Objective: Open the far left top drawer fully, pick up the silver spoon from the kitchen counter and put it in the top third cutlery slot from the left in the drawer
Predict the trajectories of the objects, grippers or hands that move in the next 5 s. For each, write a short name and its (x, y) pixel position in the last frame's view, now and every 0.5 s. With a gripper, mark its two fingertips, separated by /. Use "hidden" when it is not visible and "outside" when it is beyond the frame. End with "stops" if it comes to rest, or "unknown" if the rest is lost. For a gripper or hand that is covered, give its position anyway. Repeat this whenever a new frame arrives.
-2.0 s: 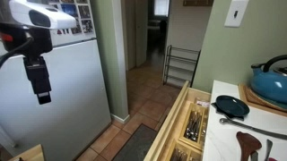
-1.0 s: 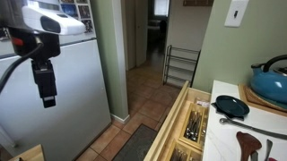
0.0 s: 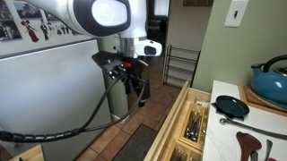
gripper: (141, 106)/(129, 94) (152, 113)/(139, 101) (157, 114)/(141, 103) (164, 119)/(147, 111) (166, 123)/(149, 116) (168, 124)/(150, 118) (166, 123)/(148, 118) (160, 117)/(144, 112) (169, 124)/(151, 117) (166, 128)/(149, 121) (161, 126)/(145, 118)

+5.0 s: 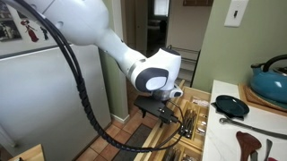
wooden cutlery drawer: (181, 128) (172, 127) (166, 126) stops
gripper: (161, 126)/(145, 118) (151, 120)/(135, 112) (144, 116)/(129, 109) (142, 115)/(128, 107) (157, 115)/(140, 108) (160, 116)/(142, 108) (200, 131)/(176, 121) (210, 134)/(184, 122) (245, 156)/(208, 137) outside/(223, 159) outside

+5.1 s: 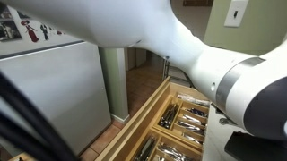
gripper: outside outside outside outside/(244, 159) outside outside outside outside outside outside outside

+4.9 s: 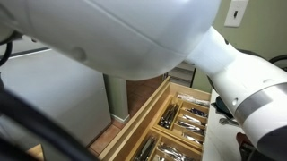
silver spoon: hidden hidden hidden (252, 139) (224, 116) (204, 102) (191, 94) (179, 90) (171, 95) (169, 104) (174, 108)
gripper: outside outside outside (261, 138)/(258, 137) (222, 109)/(220, 109) (198, 100)/(196, 100) (195, 97)/(194, 97) (174, 85)/(173, 86) (167, 94)/(167, 95) (167, 104)/(167, 105) (170, 108)/(170, 108)

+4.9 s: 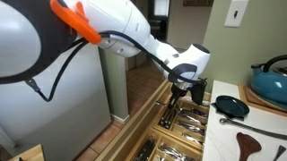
silver spoon: (173, 108) (177, 112) (181, 115) (184, 116) (187, 118) (189, 120) (190, 121) (191, 123) (191, 125) stops
gripper: (170, 107)/(170, 108) (174, 111)/(174, 112) (179, 114)/(179, 115) (183, 117)/(183, 118) (186, 119)/(185, 119) (188, 121)/(188, 121) (191, 121)/(190, 122) (191, 122)/(190, 123) (192, 122)/(191, 124) (194, 112)/(188, 119) (189, 104)/(178, 111)

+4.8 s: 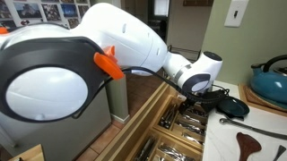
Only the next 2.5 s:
gripper: (191, 106)/(182, 114) (185, 103)/(173, 106) (178, 105)/(163, 105) (172, 114)/(155, 108) (178, 114)/(158, 108) (181, 109)/(159, 102)

